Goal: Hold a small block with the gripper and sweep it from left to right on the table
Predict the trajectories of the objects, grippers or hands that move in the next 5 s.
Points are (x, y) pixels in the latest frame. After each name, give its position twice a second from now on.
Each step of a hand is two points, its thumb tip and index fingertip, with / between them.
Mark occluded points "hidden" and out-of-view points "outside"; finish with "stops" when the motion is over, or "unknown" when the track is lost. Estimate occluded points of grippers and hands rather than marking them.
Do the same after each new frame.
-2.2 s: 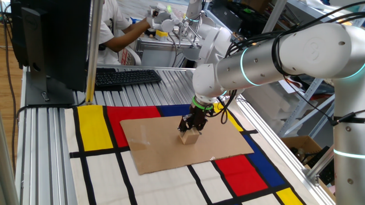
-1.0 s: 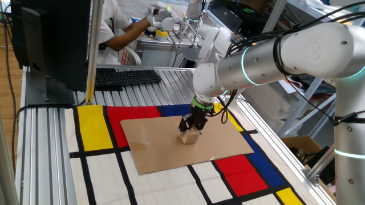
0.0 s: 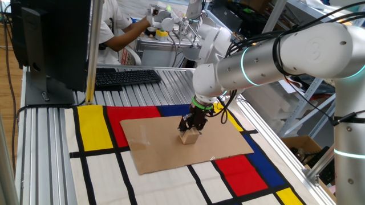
gloved human hand: (153, 14)/(156, 11) (153, 14)/(155, 12) (151, 15)/(154, 12) (150, 15)/(153, 12) (148, 15)/(151, 12) (146, 15)/(149, 12) (145, 14)/(148, 11) (144, 14)/(147, 11) (142, 14)/(145, 11) stops

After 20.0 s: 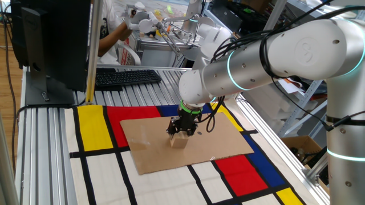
gloved human hand: (131, 15)/(133, 13) (131, 15)/(134, 12) (136, 13)/(139, 10) (147, 13)/(149, 10) (150, 12)/(153, 9) stops

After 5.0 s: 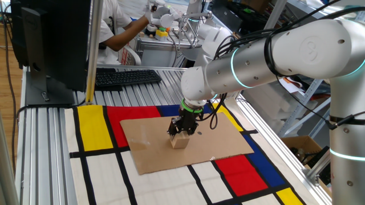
gloved human hand: (152, 11)/(155, 8) (152, 11)/(155, 8) (151, 11)/(154, 8) (151, 11)/(154, 8) (151, 11)/(154, 9) (151, 12)/(154, 9) (150, 12)/(153, 9) (148, 12)/(151, 9) (147, 11)/(149, 9) (145, 11)/(148, 9) (144, 11)/(146, 9)

